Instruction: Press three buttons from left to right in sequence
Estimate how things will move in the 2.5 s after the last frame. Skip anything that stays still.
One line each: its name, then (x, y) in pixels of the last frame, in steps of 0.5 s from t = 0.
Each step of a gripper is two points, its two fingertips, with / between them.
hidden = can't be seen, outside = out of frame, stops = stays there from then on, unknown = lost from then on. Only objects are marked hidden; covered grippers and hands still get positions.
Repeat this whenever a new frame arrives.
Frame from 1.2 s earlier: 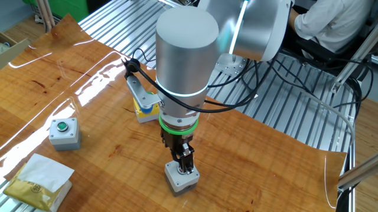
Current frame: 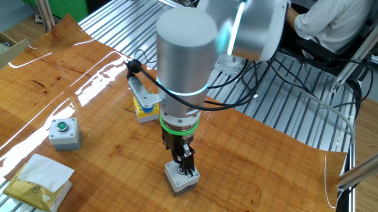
gripper: (183, 170)/(170, 148) (182, 165)/(168, 143) (176, 154)/(161, 138) (154, 148)/(148, 143) (143, 146)/(143, 146) (144, 145)/(144, 145)

